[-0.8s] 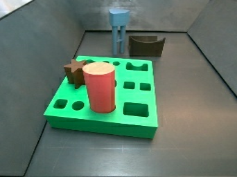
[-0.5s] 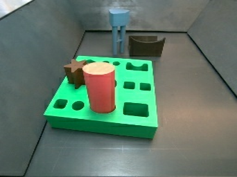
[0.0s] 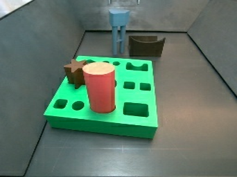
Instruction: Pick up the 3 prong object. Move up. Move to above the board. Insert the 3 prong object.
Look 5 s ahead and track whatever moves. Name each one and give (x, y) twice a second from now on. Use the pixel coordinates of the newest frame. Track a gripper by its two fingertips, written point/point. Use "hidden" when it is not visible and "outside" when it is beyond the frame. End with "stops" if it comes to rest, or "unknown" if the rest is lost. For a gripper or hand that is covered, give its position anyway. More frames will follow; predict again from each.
blue three-prong peg: (119, 28) (119, 28) (119, 28) (119, 28) (120, 28) (118, 29) (118, 24) (117, 18) (115, 10) (114, 2) (112, 1)
gripper: (137, 4)/(113, 4) (137, 6)/(113, 5) (136, 8)/(113, 6) (134, 13)/(112, 9) (128, 21)/(116, 18) (125, 21)/(116, 18) (124, 21)/(115, 19) (125, 7)/(115, 5) outside outside outside

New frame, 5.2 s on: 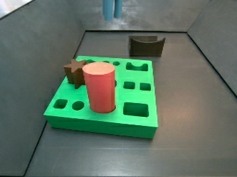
blue three-prong peg: (112, 1) (109, 4) (111, 6) (115, 6) (115, 9) (114, 15) (114, 23) (114, 30) (113, 34) (111, 38) (110, 41)
gripper: outside outside outside outside outside outside (126, 7)/(110, 6) (124, 14)/(109, 13) (123, 20)/(108, 19) (122, 20)/(107, 19) (119, 27)/(104, 26)

